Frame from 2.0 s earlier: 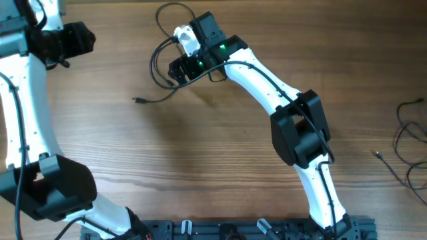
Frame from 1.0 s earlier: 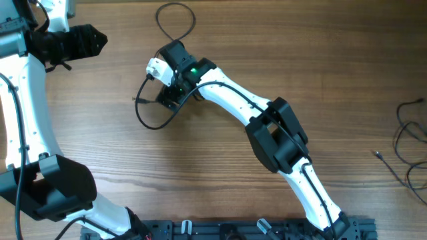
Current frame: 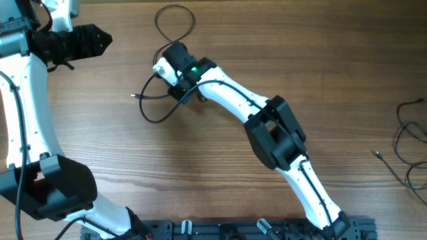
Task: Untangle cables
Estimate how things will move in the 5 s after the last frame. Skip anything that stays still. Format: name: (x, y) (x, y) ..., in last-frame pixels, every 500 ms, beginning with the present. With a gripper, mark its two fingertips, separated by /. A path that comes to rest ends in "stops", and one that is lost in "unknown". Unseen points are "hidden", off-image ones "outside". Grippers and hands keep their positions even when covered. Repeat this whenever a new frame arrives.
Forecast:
black usb cable: (170, 53) (170, 54) (171, 54) (171, 54) (171, 54) (171, 54) (171, 54) (171, 54) (171, 54) (175, 55) (189, 60)
robot's left gripper: (94, 41)/(112, 39) (96, 41)/(113, 38) (96, 41)/(114, 39) (96, 41)/(114, 39) (96, 42)/(114, 40) (96, 43)/(114, 40) (112, 47)/(128, 45) (164, 50)/(177, 52) (155, 56)/(169, 58) (158, 61)/(158, 61) (188, 67)/(189, 67)
robot's right gripper: (179, 89)/(179, 88) (232, 67)/(240, 62) (198, 76)/(212, 65) (179, 77)/(194, 63) (163, 88)/(182, 69) (161, 84)/(183, 66) (209, 66)/(236, 56) (256, 46)/(287, 42) (263, 35)/(297, 33) (263, 36)/(297, 34) (289, 32)/(324, 34)

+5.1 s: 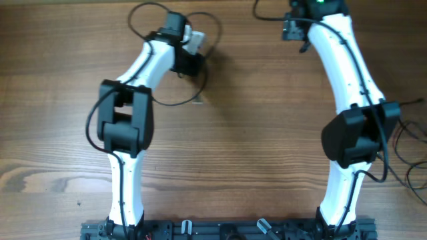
black usb cable: (191, 61) (229, 69) (241, 72) stops
robot's left gripper: (198, 69)/(198, 69) (239, 81)/(239, 81) (222, 74)/(228, 77) (187, 52)/(196, 54) (149, 46)/(160, 46) (149, 45)/(161, 45) (149, 46)/(161, 46) (150, 46)/(163, 47) (149, 44)/(163, 45) (148, 46)/(163, 46) (148, 47)/(163, 48)
robot's right gripper: (298, 31)/(333, 34) (327, 30)/(363, 37) (322, 33)/(358, 43) (265, 52)/(298, 59) (237, 77)/(266, 87) (233, 77)/(262, 85) (233, 81)/(262, 85) (237, 83)/(257, 86) (248, 87)/(248, 87) (241, 86)/(252, 87) (239, 85)/(253, 87)

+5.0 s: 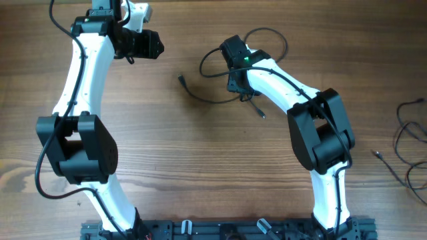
black usb cable: (242, 73) (243, 73) (266, 67) (320, 69) (357, 87) (363, 97) (368, 89) (370, 84) (368, 84) stops
robot's left gripper: (148, 47)/(163, 48) (148, 47)/(164, 48) (147, 48)/(163, 49) (150, 52)/(166, 53) (181, 58)/(198, 61) (228, 75)/(243, 85) (225, 72)/(242, 82) (223, 77)/(240, 86) (230, 80)/(247, 90) (230, 73)/(249, 85) (230, 73)/(248, 85)
robot's right gripper: (239, 85)/(253, 87) (241, 86)/(249, 87) (250, 82)/(250, 82) (325, 49)/(325, 49) outside outside outside outside outside (377, 62)/(403, 83) (385, 68)/(408, 89)

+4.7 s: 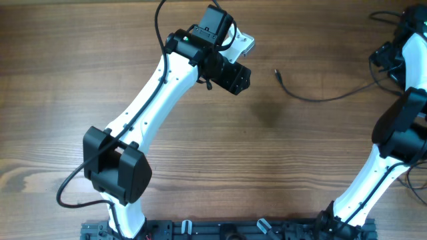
black usb cable: (366, 85) (365, 85) (365, 86) (377, 75) (402, 67) (417, 88) (419, 81) (417, 75) (416, 79) stops
robot's left gripper: (230, 73)/(249, 85) (228, 72)/(246, 84) (228, 71)/(246, 83) (228, 71)/(246, 83) (228, 70)/(246, 83) (231, 70)/(249, 83) (230, 71)/(248, 84) (227, 62)/(252, 79) (142, 24)/(176, 27) (126, 25)/(161, 24) (139, 37)/(173, 39)
robot's right gripper: (383, 65)/(407, 86) (382, 71)/(404, 93) (383, 87)/(389, 93) (400, 61)/(401, 61) outside outside outside outside outside/(426, 15) (287, 14)/(327, 13) (277, 34)/(312, 35)

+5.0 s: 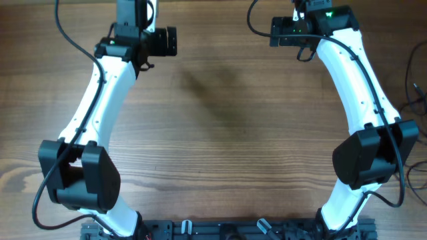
robot's left gripper: (139, 37)/(173, 39) (140, 40)/(173, 42) (140, 40)/(173, 42) (140, 40)/(173, 42) (142, 40)/(176, 41) (128, 72)/(162, 70) (121, 113)/(155, 111) (118, 129)/(151, 127) (115, 127)/(149, 126) stops

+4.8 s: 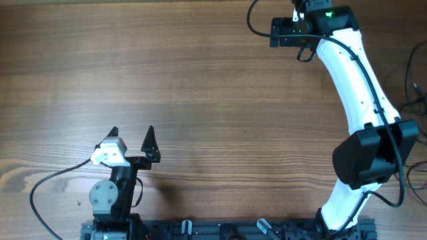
robot's right gripper: (277, 35)/(312, 35) (277, 35)/(312, 35) (277, 35)/(312, 35) (277, 35)/(312, 36) (278, 39)/(313, 34) (288, 84)/(324, 78) (291, 122)/(326, 115) (297, 122)/(333, 114) (298, 125)/(335, 117) stops

